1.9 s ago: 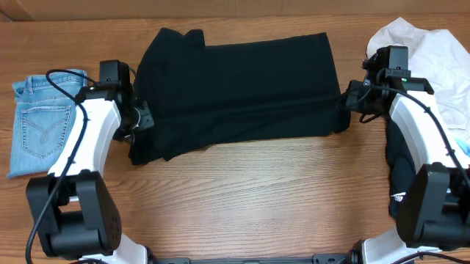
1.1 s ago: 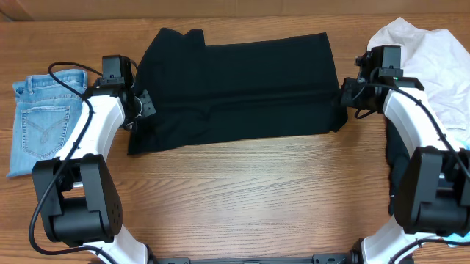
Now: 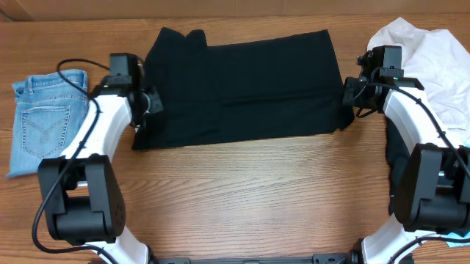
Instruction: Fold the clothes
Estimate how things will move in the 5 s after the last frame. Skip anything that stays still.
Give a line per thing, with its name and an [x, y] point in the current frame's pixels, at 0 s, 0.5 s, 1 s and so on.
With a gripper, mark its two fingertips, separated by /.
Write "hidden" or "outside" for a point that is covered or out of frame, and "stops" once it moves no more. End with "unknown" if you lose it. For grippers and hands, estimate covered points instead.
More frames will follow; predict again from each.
black T-shirt: [235, 92] [235, 92] [232, 93] [228, 94] [227, 94] [227, 95] [227, 94] [226, 93] [224, 94] [223, 98] [226, 113]
robot's left gripper: [150, 108]/[156, 105] [160, 105]/[167, 103] [158, 112]/[163, 110] [150, 115]/[156, 113] [148, 118]/[154, 115] [148, 118]/[154, 115] [148, 118]/[154, 115] [148, 118]/[153, 116] [146, 123]/[152, 121] [144, 125]/[151, 123] [136, 134]/[146, 131]
robot's right gripper: [348, 94]/[350, 95] [348, 94]/[350, 94] [348, 91]/[351, 91] [343, 103]/[353, 105] [334, 122]/[345, 125] [330, 124]/[335, 126] [348, 117]/[349, 117] [359, 109]/[371, 112] [332, 103]/[339, 104] [328, 109]/[335, 109] [327, 145]/[332, 147]

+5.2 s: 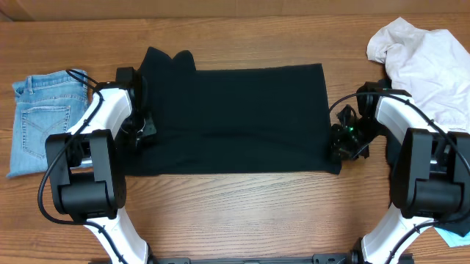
robot's left gripper: [133, 145]/[145, 142] [134, 152]/[143, 150] [135, 154]/[142, 152] [114, 84]/[146, 77] [129, 50]/[158, 46] [142, 60]/[167, 57] [157, 63]/[159, 63] [156, 68]/[156, 68] [150, 59]/[150, 59] stops
robot's right gripper: [328, 157]/[333, 159] [329, 165]/[334, 167] [332, 156]/[338, 158] [336, 109]/[358, 114] [335, 111]/[357, 116] [335, 111]/[357, 116] [336, 107]/[356, 112] [335, 91]/[352, 93] [324, 65]/[341, 65] [310, 73]/[323, 71] [319, 73]/[321, 72]

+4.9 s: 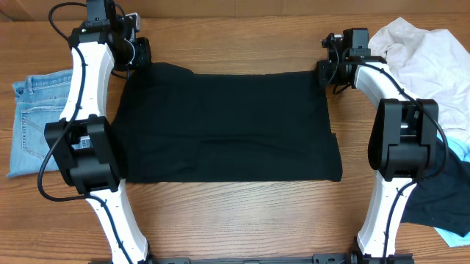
black T-shirt: [225, 126] [226, 126] [228, 133] [230, 142] [230, 147] stops
robot's left gripper: [149, 59]/[149, 59] [149, 61]/[149, 61] [147, 81]/[147, 81] [149, 104]/[149, 104] [142, 120]/[142, 120] [143, 137]/[144, 137] [144, 143]/[144, 143] [137, 148]/[144, 146] [134, 149]/[146, 146] [136, 139]/[151, 136] [143, 135]/[157, 132]
robot's right gripper: [317, 73]/[323, 72] [326, 74]/[326, 74] [340, 78]/[340, 78] [344, 107]/[344, 107] [346, 125]/[346, 125] [349, 132]/[350, 132] [347, 143]/[350, 143] [347, 148]/[352, 149] [341, 144]/[356, 146] [349, 140]/[364, 146] [330, 154]/[344, 161]

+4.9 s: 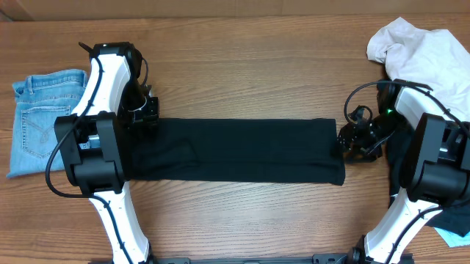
black T-shirt: [231, 150] [234, 147] [236, 144] [261, 139] [245, 142] stops
robot's left gripper: [143, 135]/[157, 132] [143, 135]/[157, 132] [143, 130]/[155, 128] [140, 121]/[154, 119] [141, 122]/[155, 119] [141, 122]/[155, 119] [139, 127]/[156, 124] stops
robot's right gripper: [332, 154]/[346, 161] [326, 154]/[329, 155] [344, 136]/[345, 136] [346, 111]/[346, 111] [288, 122]/[290, 122] [268, 128]/[272, 127] [276, 122]/[290, 119] [262, 113]/[281, 107] [264, 114]/[275, 112] [271, 118]/[273, 117] [266, 112]/[277, 110]

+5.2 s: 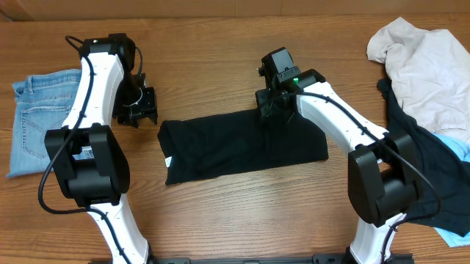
robot's left gripper: [139, 126]/[156, 122] [139, 126]/[156, 122] [139, 126]/[156, 122] [139, 126]/[156, 122] [139, 125]/[156, 121] [138, 128]/[157, 123] [138, 129]/[157, 125] [138, 129]/[157, 125] [143, 128]/[168, 122] [167, 146]/[190, 142] [173, 152]/[195, 148]
robot's right gripper: [261, 106]/[276, 103] [264, 112]/[274, 110] [270, 112]/[274, 112] [275, 120]/[275, 120] [259, 130]/[262, 128] [261, 128]/[271, 122] [259, 114]/[270, 108] [261, 126]/[273, 121] [271, 91]/[289, 84] [289, 88]/[309, 83] [289, 90]/[309, 85]

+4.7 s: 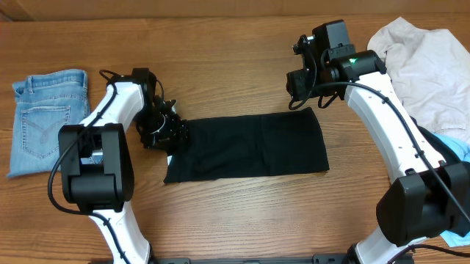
black T-shirt: [245, 146] [245, 147] [220, 144] [167, 126] [181, 128] [186, 129] [186, 128] [186, 128] [188, 128] [196, 130] [198, 130]
robot's left gripper: [169, 149]/[192, 144] [178, 152]/[191, 149] [156, 144]/[156, 144] [106, 104]/[108, 103] [169, 98]/[171, 98] [188, 101]/[194, 101] [190, 110]/[195, 110] [189, 90]/[200, 89] [211, 105]/[212, 105] [227, 113]/[231, 113] [241, 141]/[251, 140]

